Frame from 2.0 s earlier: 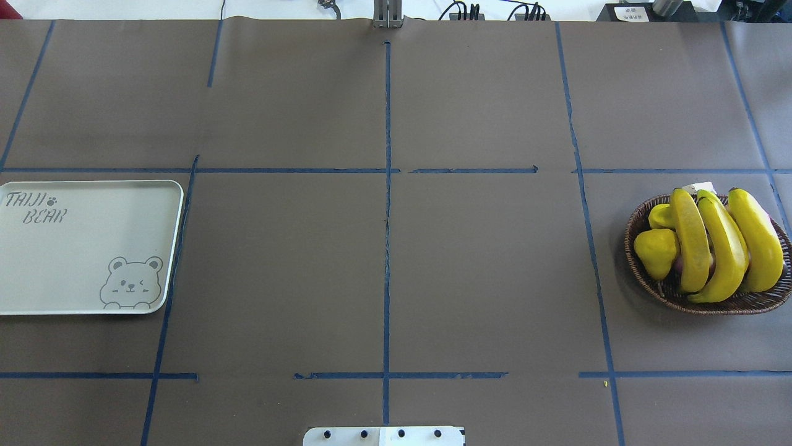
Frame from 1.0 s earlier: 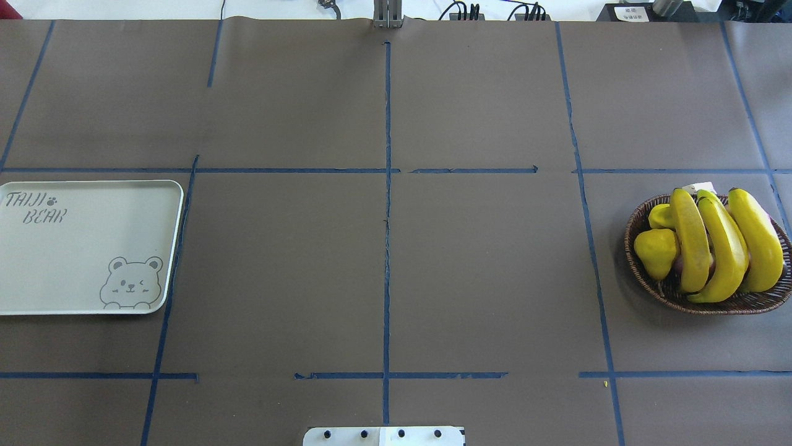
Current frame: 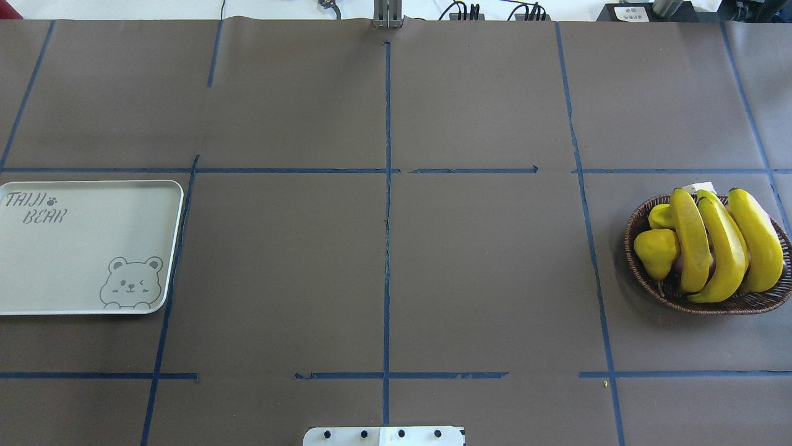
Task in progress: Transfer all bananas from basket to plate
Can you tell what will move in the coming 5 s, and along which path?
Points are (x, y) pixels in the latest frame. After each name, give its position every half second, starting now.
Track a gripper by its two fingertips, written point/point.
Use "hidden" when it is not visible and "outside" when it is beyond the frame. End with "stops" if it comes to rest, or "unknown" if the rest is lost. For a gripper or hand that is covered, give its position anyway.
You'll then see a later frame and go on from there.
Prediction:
plump yellow banana: (756, 239) (756, 239) (756, 239) (756, 239) (756, 239) (756, 239) (764, 233) hidden hidden (719, 101) (593, 130)
robot's left gripper: outside outside outside outside outside outside outside outside outside outside (128, 110)/(165, 90)
robot's right gripper: outside outside outside (763, 234)/outside (747, 248)/(788, 245) (751, 256)/(790, 253) (760, 254)/(777, 253) outside outside (697, 108)/(717, 109) (565, 124)/(585, 129)

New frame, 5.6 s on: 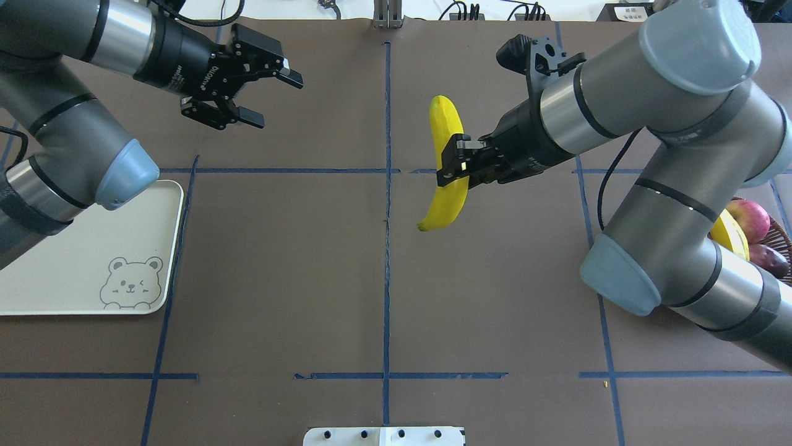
plump yellow banana: (447, 164) (405, 178) (389, 190) (381, 192) (375, 190) (369, 188) (268, 165) (121, 160) (38, 200) (16, 225) (29, 232)
robot's left gripper: (262, 120)/(298, 84) (328, 146)/(368, 113) (359, 158)/(400, 126) (370, 171)/(408, 144) (383, 168)/(399, 157) (370, 160)/(386, 148) (265, 131)/(281, 122) (124, 137)/(140, 132) (32, 184)/(50, 180) (11, 205)/(31, 202) (13, 212)/(49, 207)
robot's right gripper: (443, 178)/(464, 181) (396, 198)/(418, 200) (380, 210)/(403, 210) (377, 210)/(400, 210) (375, 208)/(399, 209) (362, 202)/(417, 208) (394, 203)/(449, 210) (435, 206)/(487, 214) (462, 192)/(513, 202) (466, 191)/(516, 201) (478, 188)/(528, 199)

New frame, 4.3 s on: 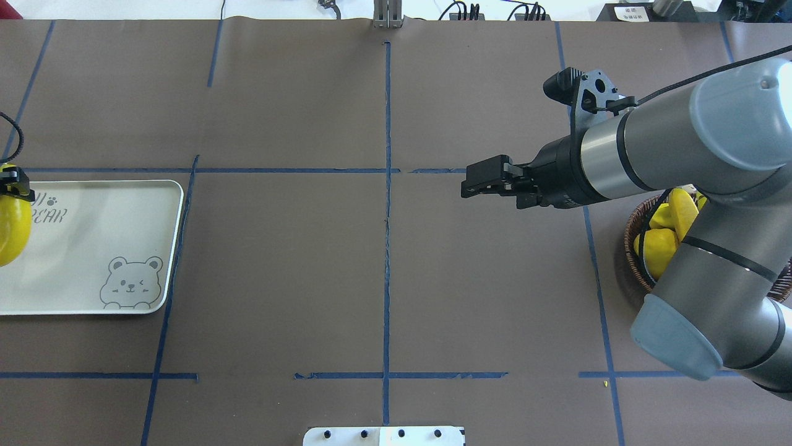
plump yellow banana: (10, 222) (27, 231) stops
robot's left gripper: (11, 199)/(31, 196) (15, 214)/(41, 210) (16, 201)/(63, 194) (29, 166)/(79, 155) (44, 160)/(93, 149) (53, 163)/(103, 151) stops
robot's right gripper: (465, 191)/(515, 201) (468, 190)/(518, 201) (531, 197)/(579, 203) (645, 230)/(695, 225) (686, 233)/(734, 225) (712, 239)/(759, 231) (718, 246)/(765, 238) (720, 248)/(759, 243) (720, 250)/(756, 245) (716, 250)/(751, 245) (716, 249)/(743, 245)

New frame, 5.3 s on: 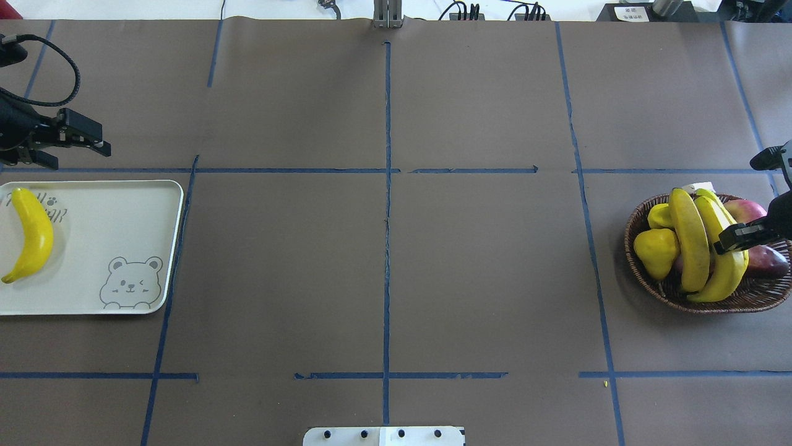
long curved yellow banana: (721, 248) (750, 242) (775, 222) (681, 191) (531, 189) (438, 213) (404, 228) (397, 233) (397, 235) (389, 230) (322, 218)
robot's left gripper: (58, 164)/(107, 151) (58, 164)/(107, 151) (59, 164)/(108, 151) (92, 160)/(140, 146) (200, 165)/(243, 143) (290, 185)/(332, 160) (340, 192)/(385, 168) (373, 205)/(419, 182) (386, 207)/(424, 188) (396, 201)/(411, 193) (335, 183)/(350, 176)
robot's right gripper: (717, 248)/(736, 245) (744, 240)/(763, 238) outside (681, 176)/(698, 176) (512, 183)/(531, 185) (433, 212)/(454, 212) (398, 228)/(420, 226) (393, 230)/(415, 228) (392, 231)/(413, 229) (385, 231)/(431, 226) (412, 238)/(463, 232)

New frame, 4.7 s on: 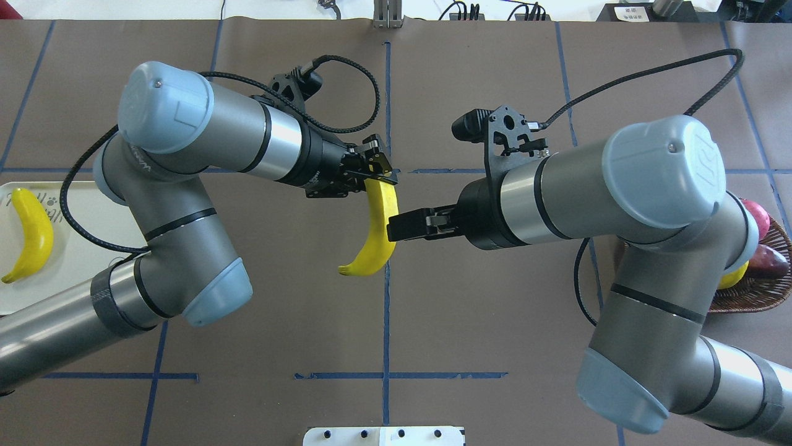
long curved yellow banana: (377, 221) (271, 215) (177, 225) (95, 236) (63, 242) stops
robot's left gripper: (381, 189)/(396, 181) (277, 187)/(292, 182) (159, 193)/(174, 189) (96, 213)/(112, 209) (65, 218)/(82, 215) (45, 209)/(92, 204) (76, 181)/(130, 174) (127, 175)/(180, 164) (144, 178)/(197, 166) (152, 181)/(204, 169) (154, 180)/(207, 168)
robot's right gripper: (391, 232)/(443, 227) (428, 239)/(479, 233) (444, 230)/(494, 226) (449, 225)/(499, 222) (451, 224)/(501, 221) (480, 209)/(529, 209) (611, 202)/(658, 201) (661, 221)/(710, 218) (668, 249)/(718, 242) (676, 255)/(716, 250) (691, 248)/(713, 245)

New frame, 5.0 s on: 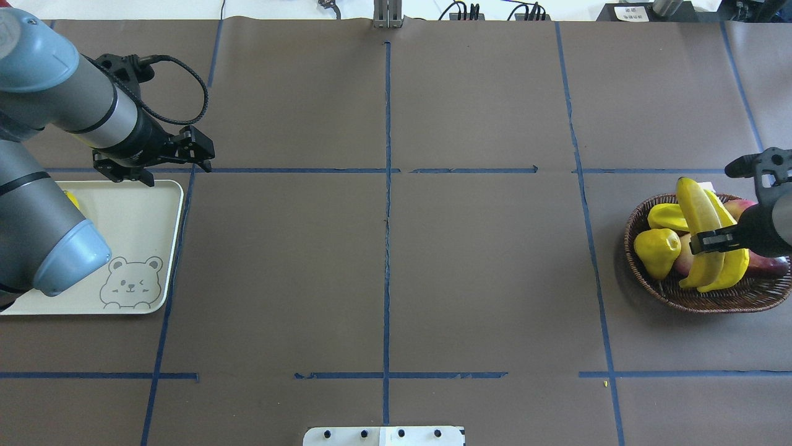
dull yellow banana: (703, 233) (653, 193) (524, 193) (419, 212) (392, 225) (380, 230) (378, 227) (336, 209) (231, 196) (112, 226) (75, 244)
robot's left gripper: (154, 180)/(207, 168) (164, 179)/(216, 165) (237, 172)/(281, 150) (311, 179)/(349, 149) (363, 191)/(403, 159) (376, 198)/(410, 172) (387, 194)/(402, 182) (357, 171)/(371, 159) (234, 157)/(249, 149) (107, 200)/(123, 194) (73, 215)/(98, 206)
robot's right gripper: (693, 247)/(714, 244) (680, 211)/(700, 208) (500, 199)/(520, 200) (391, 234)/(412, 235) (370, 243)/(393, 244) (368, 244)/(391, 244) (363, 242)/(398, 243) (369, 242)/(424, 243) (411, 237)/(464, 239) (461, 213)/(511, 219) (505, 190)/(556, 197)

